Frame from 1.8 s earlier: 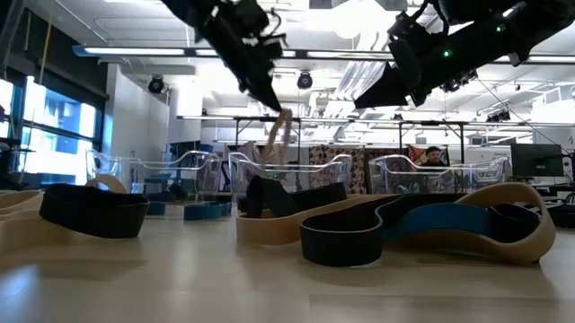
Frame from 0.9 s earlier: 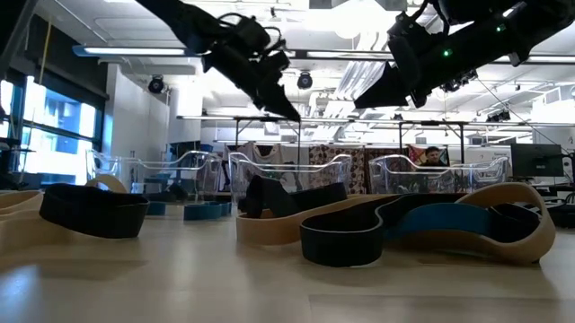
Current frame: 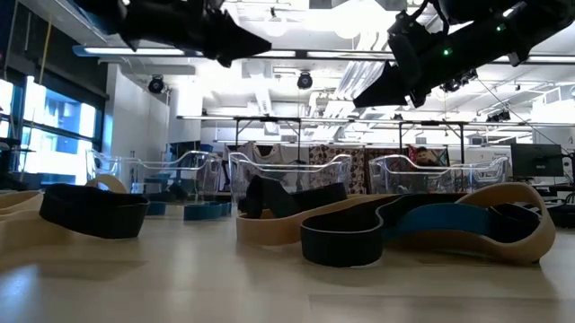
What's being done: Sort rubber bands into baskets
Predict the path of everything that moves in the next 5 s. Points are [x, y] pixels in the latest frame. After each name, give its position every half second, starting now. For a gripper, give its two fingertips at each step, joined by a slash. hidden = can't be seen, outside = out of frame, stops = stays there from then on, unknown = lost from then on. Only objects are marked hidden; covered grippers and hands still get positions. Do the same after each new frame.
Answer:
robot's left gripper: [272, 47]/[272, 47] [268, 42]/[268, 42] [261, 13]/[261, 13] [256, 5]/[256, 5] [247, 15]/[247, 15] [245, 3]/[245, 3] [255, 34]/[255, 34] [261, 41]/[261, 41] [259, 35]/[259, 35] [259, 32]/[259, 32] [263, 58]/[263, 58]
robot's right gripper: [354, 104]/[354, 104] [353, 106]/[353, 106] [336, 103]/[336, 103] [334, 101]/[334, 101] [332, 89]/[332, 89] [327, 73]/[328, 75] [331, 73]/[335, 80] [333, 85]/[334, 85] [336, 80]/[336, 80] [337, 82]/[337, 83] [334, 85]/[334, 85]

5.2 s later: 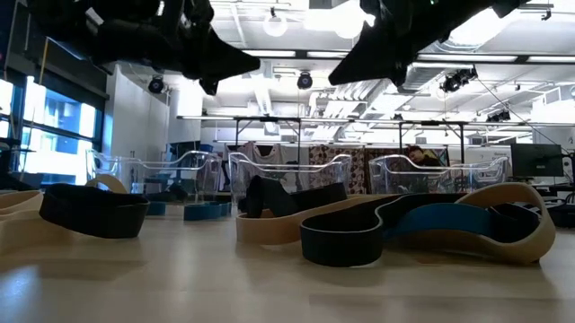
black rubber band: [316, 198] [316, 198] [316, 198] [316, 198] [315, 199] [308, 191] [289, 147] [267, 112] [249, 97] [243, 92] [238, 96]
twisted black rubber band: [270, 197] [270, 197] [270, 197] [270, 197] [270, 197] [274, 197] [280, 198] stops
robot's left gripper: [261, 65]/[261, 65] [250, 71]/[250, 71] [250, 69]/[250, 69] [249, 70]/[249, 70] [245, 80]/[245, 80] [246, 80]/[246, 80] [245, 77]/[240, 72] [242, 96]/[235, 87] [238, 95]/[230, 86] [235, 91]/[235, 91] [238, 100]/[238, 100]
robot's right gripper: [331, 83]/[331, 83] [331, 94]/[332, 97] [300, 89]/[306, 101] [285, 113]/[291, 127] [332, 191]/[325, 193] [320, 182]/[319, 182] [298, 137]/[298, 137] [271, 104]/[271, 104] [259, 91]/[259, 91] [255, 87]/[255, 87] [272, 93]/[280, 88]

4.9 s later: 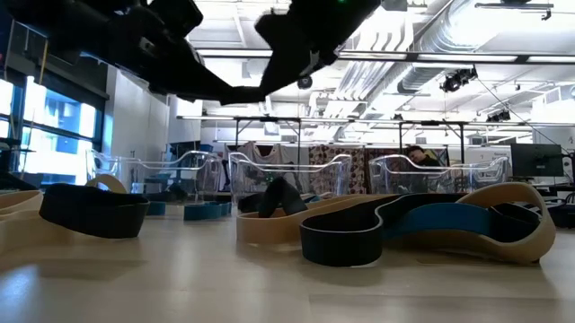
black rubber band: [243, 95] [219, 98] [187, 123] [166, 156] [163, 179] [162, 188] stops
blue rubber band: [208, 211] [208, 211] [208, 211] [208, 211] [208, 211] [208, 211] [208, 211] [213, 195] [222, 169] [232, 143] [340, 110]
robot's left gripper: [238, 96]/[238, 96] [223, 97]/[223, 97] [178, 122]/[178, 122] [162, 158]/[162, 158] [161, 173]/[162, 173] [174, 147]/[179, 147] [187, 116]/[192, 114] [199, 79]/[200, 75] [203, 61]/[202, 55] [202, 30]/[201, 26] [204, 23]/[203, 20]
robot's right gripper: [265, 92]/[271, 88] [288, 115]/[292, 113] [285, 115]/[285, 115] [285, 116]/[285, 116] [285, 117]/[285, 117] [249, 131]/[249, 131] [210, 174]/[215, 173] [198, 209]/[202, 204] [201, 206]/[201, 206] [226, 116]/[226, 116] [322, 80]/[322, 80]

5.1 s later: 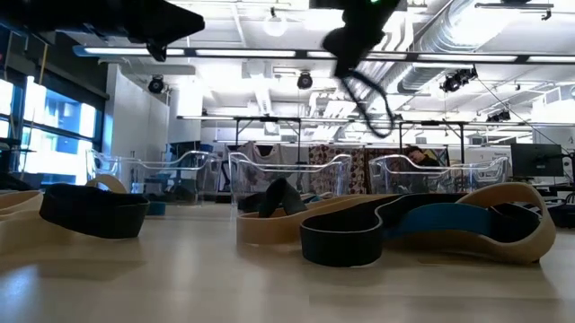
blue rubber band: [367, 103] [427, 92] [461, 140] [448, 153] [447, 163] [439, 180] [427, 187] [423, 190] stops
robot's left gripper: [205, 25]/[204, 22] [207, 25]/[206, 23] [207, 25]/[206, 23] [207, 25]/[206, 23] [207, 26]/[206, 23] [207, 26]/[206, 23] [207, 27]/[207, 24] [228, 59]/[228, 57] [247, 79]/[247, 79] [257, 102]/[257, 101] [282, 138]/[273, 132]
robot's right gripper: [344, 69]/[344, 69] [412, 62]/[412, 62] [433, 116]/[433, 116] [425, 146]/[425, 146] [431, 144]/[431, 144] [422, 171]/[422, 171] [399, 177]/[404, 177] [387, 134]/[393, 136] [385, 98]/[386, 98] [387, 89]/[387, 89] [385, 100]/[385, 100]

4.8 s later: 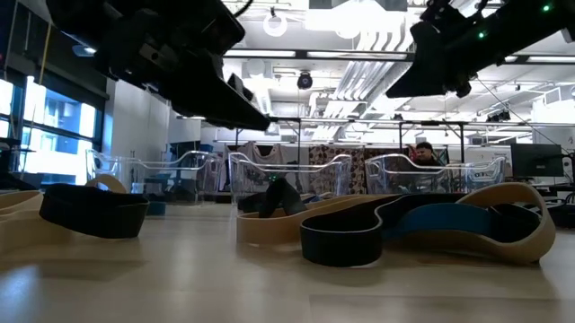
twisted black rubber band: [282, 198] [282, 199] [281, 199] [267, 161] [234, 130] [190, 128] [175, 155] [159, 182] [159, 186] stops
robot's left gripper: [270, 126]/[265, 123] [287, 178]/[277, 170] [284, 190]/[275, 183] [286, 175]/[286, 174] [242, 103]/[242, 103] [187, 111]/[187, 111] [169, 143]/[169, 143] [168, 169]/[168, 169] [170, 155]/[175, 157] [203, 123]/[205, 123] [223, 75]/[224, 73]
robot's right gripper: [387, 96]/[387, 96] [384, 100]/[384, 100] [385, 100]/[385, 100] [385, 100]/[385, 100] [385, 101]/[385, 101] [385, 102]/[385, 102] [385, 102]/[385, 102] [385, 102]/[385, 102] [385, 102]/[385, 102] [381, 104]/[381, 104] [378, 80]/[379, 85]

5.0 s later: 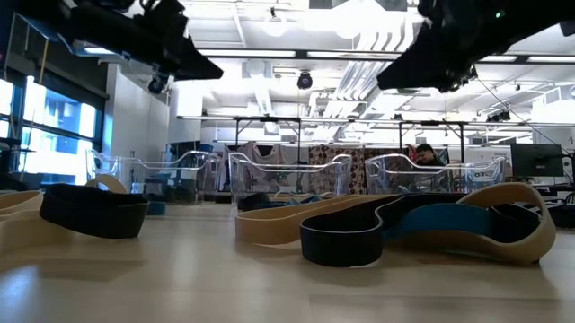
black rubber band: hidden hidden hidden hidden [373, 148] [321, 89] [319, 85] stops
robot's left gripper: [223, 75]/[224, 73] [224, 54]/[224, 53] [223, 51]/[223, 49] [223, 52]/[223, 50] [233, 86]/[232, 83] [269, 100]/[266, 92] [301, 79]/[298, 66] [313, 73]/[310, 65] [310, 80]/[310, 80] stops
robot's right gripper: [378, 80]/[379, 85] [395, 134]/[394, 139] [432, 202]/[425, 199] [432, 222]/[431, 221] [369, 148]/[369, 148] [327, 96]/[327, 96] [327, 91]/[327, 91] stops

